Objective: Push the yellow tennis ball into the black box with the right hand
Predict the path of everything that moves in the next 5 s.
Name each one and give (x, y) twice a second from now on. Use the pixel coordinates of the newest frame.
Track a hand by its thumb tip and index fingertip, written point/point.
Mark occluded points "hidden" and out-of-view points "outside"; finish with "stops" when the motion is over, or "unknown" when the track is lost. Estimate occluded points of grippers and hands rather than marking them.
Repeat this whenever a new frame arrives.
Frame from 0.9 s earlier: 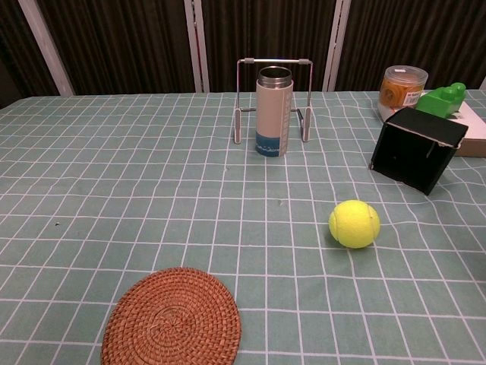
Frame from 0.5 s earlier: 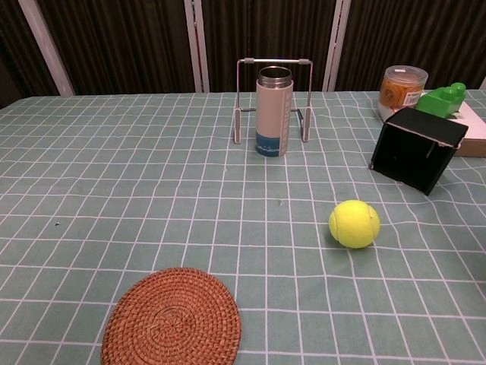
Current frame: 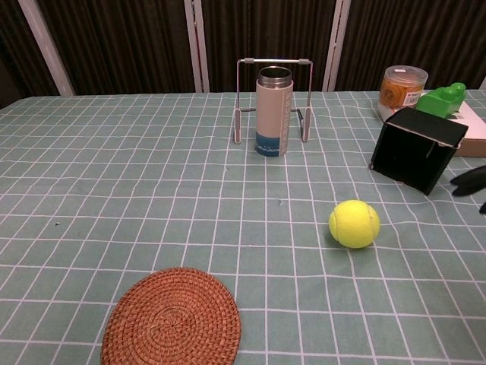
yellow tennis ball: (354, 224) (354, 224) (354, 224) (354, 224) (354, 224) (359, 220) (372, 210) (384, 203) (405, 196) (413, 194) (428, 190)
black and silver robot hand: (484, 255)/(453, 193) (414, 287)/(382, 252) (352, 300)/(325, 284) (333, 283)/(308, 261) (324, 272)/(298, 247) (322, 256)/(299, 227) (334, 240)/(312, 212) (344, 229)/(322, 204) (354, 227)/(332, 202) (377, 225)/(352, 198) (404, 224)/(378, 197)

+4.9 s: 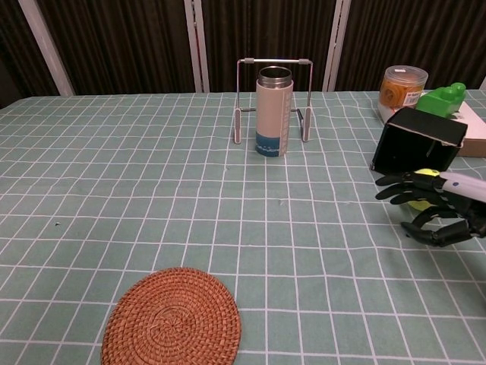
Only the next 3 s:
yellow tennis ball: (426, 190) (434, 187) (440, 182) (435, 170) (424, 157) (416, 151) (417, 151)
black box: (418, 149) (422, 147) (425, 146) stops
black and silver robot hand: (402, 224)/(376, 197) (414, 224)/(386, 197) (425, 224)/(396, 195) (432, 219)/(399, 187) (429, 208)/(390, 169) (435, 207)/(391, 159) (453, 221)/(402, 155)

